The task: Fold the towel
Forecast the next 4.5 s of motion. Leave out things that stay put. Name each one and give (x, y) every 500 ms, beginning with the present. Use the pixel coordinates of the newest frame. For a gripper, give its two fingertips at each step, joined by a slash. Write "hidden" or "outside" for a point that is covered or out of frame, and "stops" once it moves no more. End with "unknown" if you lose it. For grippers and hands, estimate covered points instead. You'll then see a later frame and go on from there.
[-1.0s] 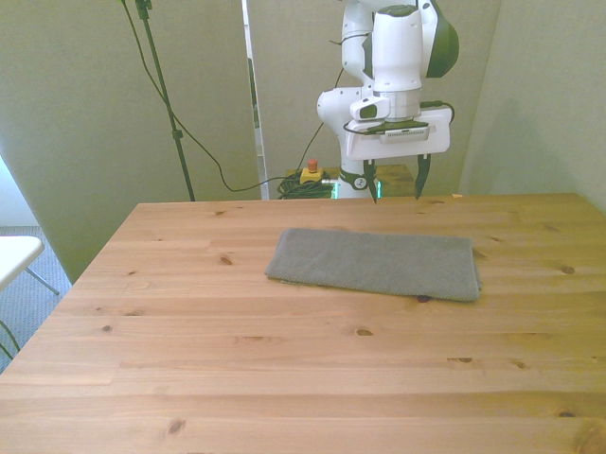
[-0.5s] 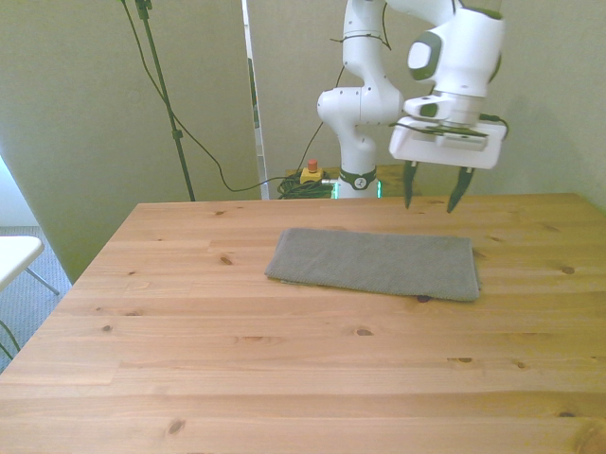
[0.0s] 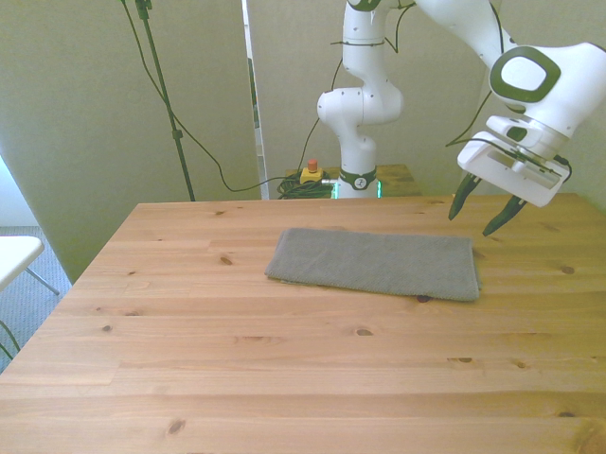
gray towel: (377, 263) (377, 263) (377, 263) (376, 263) (376, 262) (376, 255) (360, 248) (332, 246) (317, 248) (307, 253)
gripper: (454, 218)/(485, 232) (453, 229)/(482, 245) (437, 234)/(465, 251) (439, 238)/(463, 252) (441, 243)/(457, 251) (447, 223)/(448, 224) (385, 190)/(385, 190) (331, 180)/(331, 180) (287, 208)/(287, 208) (271, 215)/(280, 217)

